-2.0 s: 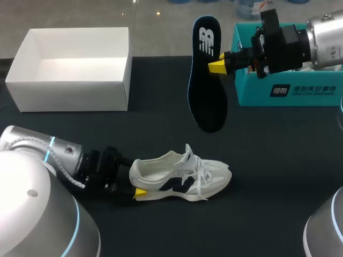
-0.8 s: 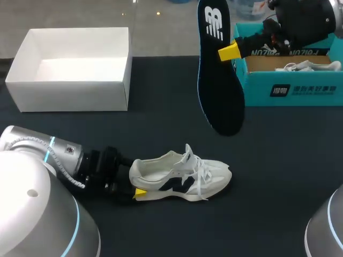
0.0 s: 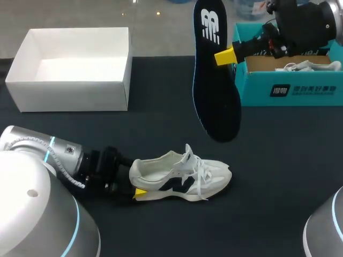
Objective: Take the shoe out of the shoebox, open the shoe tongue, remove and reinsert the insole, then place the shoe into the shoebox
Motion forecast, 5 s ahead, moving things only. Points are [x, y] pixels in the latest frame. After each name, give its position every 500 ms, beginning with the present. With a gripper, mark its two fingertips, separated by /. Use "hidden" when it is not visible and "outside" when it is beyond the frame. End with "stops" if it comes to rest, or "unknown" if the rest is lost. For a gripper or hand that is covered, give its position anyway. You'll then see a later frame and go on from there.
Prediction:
black and blue insole: [215, 70] [212, 90] [209, 104] stops
robot's left gripper: [148, 173]/[146, 193] [148, 173]/[146, 193] [148, 173]/[146, 193] [147, 172]/[144, 195] [143, 170]/[139, 195] [143, 168]/[139, 193] [137, 166]/[135, 192] [144, 163]/[142, 189] [145, 163]/[143, 189] [144, 159]/[143, 186] [143, 159]/[141, 185]
robot's right gripper: [216, 60]/[216, 60] [209, 86]/[209, 85] [211, 92]/[212, 92] stops

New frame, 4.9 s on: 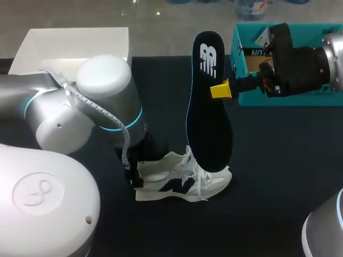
white sneaker: [181, 178] [181, 178] [181, 178] [181, 178] [181, 178] [181, 178] [181, 178] [180, 173] [173, 165] [169, 159] [173, 148]
robot's left gripper: [143, 159]/[141, 185] [143, 159]/[141, 185] [150, 149]/[147, 175] [168, 144]/[168, 168] [178, 154]/[178, 167] [176, 161]/[176, 162] [176, 161]/[176, 162] [177, 159]/[177, 160] [171, 149]/[170, 150] [169, 147]/[167, 147] [177, 136]/[175, 136]

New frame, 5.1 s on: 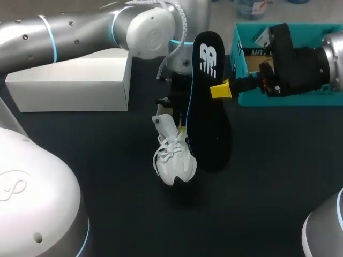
white sneaker: [174, 146] [184, 151] [184, 155] [182, 158] stops
black and blue insole: [209, 104] [209, 104] [209, 104] [209, 104] [209, 104] [209, 104] [221, 96] [232, 88] [239, 83] [246, 78] [250, 70]
robot's left gripper: [180, 134]/[179, 134] [190, 142]/[189, 142] [191, 149]/[190, 149] [196, 154]/[190, 152] [215, 132]/[188, 130] [219, 103]/[189, 106] [218, 103]/[189, 109] [220, 69]/[194, 86] [211, 48]/[191, 73] [213, 39]/[199, 66] [217, 45]/[204, 73]
robot's right gripper: [212, 93]/[212, 92] [212, 93]/[212, 92] [212, 93]/[212, 92] [212, 93]/[212, 92] [212, 93]/[212, 92] [212, 93]/[212, 92] [212, 93]/[212, 92] [246, 76]/[246, 76] [262, 79]/[262, 79] [259, 63]/[258, 64] [255, 53]/[255, 54]

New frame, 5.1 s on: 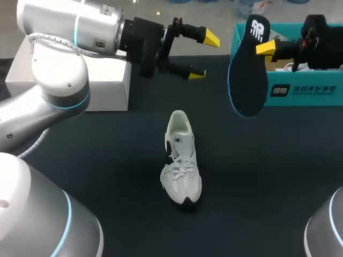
black and blue insole: [250, 67] [238, 55] [229, 56] [226, 57] [217, 61] [210, 62] [205, 60] [203, 54] [203, 50] [203, 48] [204, 47]
robot's left gripper: [218, 45]/[206, 72] [230, 48]/[218, 75] [228, 50]/[221, 69] [225, 60]/[224, 64] [218, 64]/[217, 66] [207, 58]/[207, 61] [205, 60]/[204, 62] [204, 59]/[204, 61] [206, 48]/[206, 50] [206, 47]/[205, 49] [205, 43]/[205, 45]
robot's right gripper: [256, 50]/[256, 51] [245, 39]/[245, 40] [232, 39]/[232, 40] [228, 40]/[228, 41] [236, 36]/[234, 47] [256, 56]/[252, 81] [260, 59]/[260, 83] [261, 61]/[259, 85] stops

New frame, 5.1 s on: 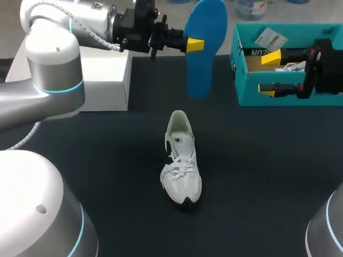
black and blue insole: [204, 47] [204, 53] [203, 58] [204, 62] [205, 66] [208, 69] [208, 70] [208, 70] [205, 71] [203, 71] [202, 71]
robot's left gripper: [204, 43]/[203, 44] [202, 42]/[202, 42] [202, 47]/[202, 46] [204, 48]/[204, 47] [203, 53]/[203, 51] [208, 55]/[208, 53] [209, 55]/[209, 53] [207, 55]/[208, 53] [205, 56]/[205, 54] [202, 57]/[202, 55] [202, 56]/[202, 54]
robot's right gripper: [261, 63]/[259, 87] [261, 63]/[259, 87] [261, 63]/[259, 87] [261, 63]/[259, 87] [261, 63]/[259, 87] [240, 36]/[252, 65] [227, 30]/[252, 55] [206, 29]/[237, 48] [197, 27]/[234, 35] [192, 26]/[231, 26] [184, 26]/[223, 26]

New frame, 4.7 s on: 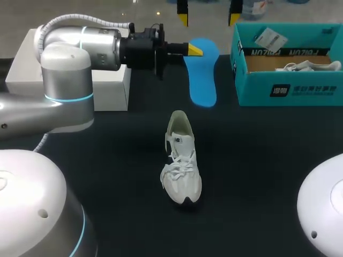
black and blue insole: [202, 71] [202, 71] [202, 70] [201, 70] [199, 71] [199, 71] [198, 68] [196, 66] [197, 67] [194, 67] [193, 68]
robot's left gripper: [202, 57]/[202, 54] [202, 56]/[202, 54] [202, 56]/[202, 54] [199, 56]/[200, 53] [198, 57]/[199, 55] [199, 57]/[199, 54] [198, 54]/[198, 52] [196, 52]/[196, 50] [196, 53]/[196, 50] [195, 52]/[194, 50] [193, 53]/[193, 51]
robot's right gripper: [188, 26]/[226, 26] [185, 27]/[223, 28] [186, 28]/[225, 29] [189, 20]/[227, 28] [202, 34]/[234, 49] [206, 31]/[233, 50] [218, 37]/[238, 59] [230, 49]/[238, 74] [239, 55]/[237, 79] [241, 61]/[237, 86] [240, 55]/[237, 81]

